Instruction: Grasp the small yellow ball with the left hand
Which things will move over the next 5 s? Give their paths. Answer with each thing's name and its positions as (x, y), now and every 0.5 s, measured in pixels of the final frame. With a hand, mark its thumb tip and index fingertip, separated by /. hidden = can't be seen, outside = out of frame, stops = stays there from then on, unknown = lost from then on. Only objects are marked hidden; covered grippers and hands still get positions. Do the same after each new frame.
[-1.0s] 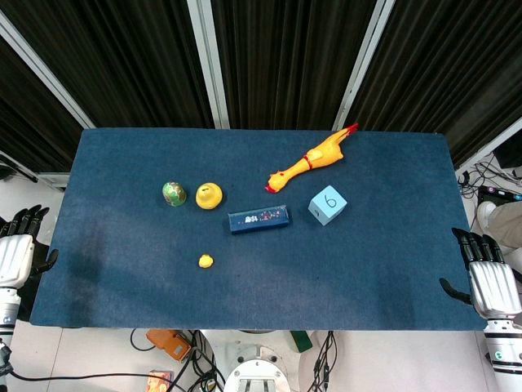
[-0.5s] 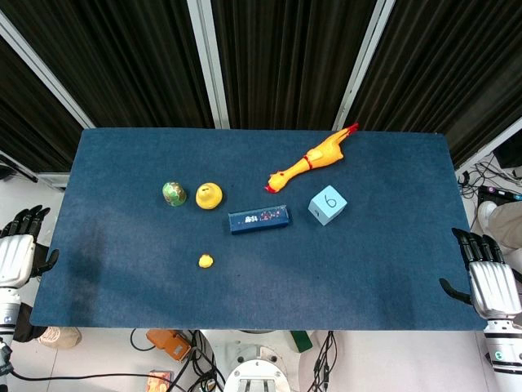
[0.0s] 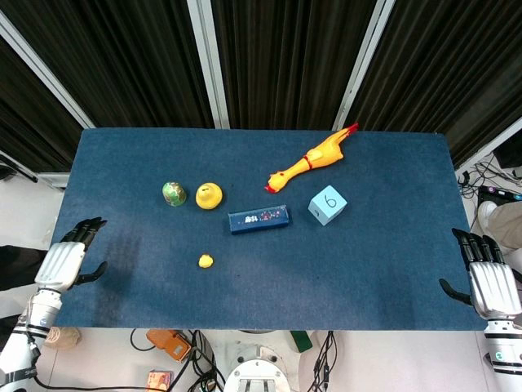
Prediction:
small yellow ball: (206, 261) (206, 261) (206, 261) (206, 261) (206, 261) (206, 261) (206, 261) (206, 261) (206, 260) (203, 260) (197, 246)
left robot hand: (105, 262)/(106, 221) (144, 266)/(148, 226) (169, 271)/(177, 240) (192, 272)/(201, 243) (201, 272)/(211, 246) (201, 269)/(210, 249) (201, 267)/(208, 252) (202, 268)/(207, 254) (203, 267)/(208, 253) (201, 266)/(205, 252) (194, 252)/(199, 238)

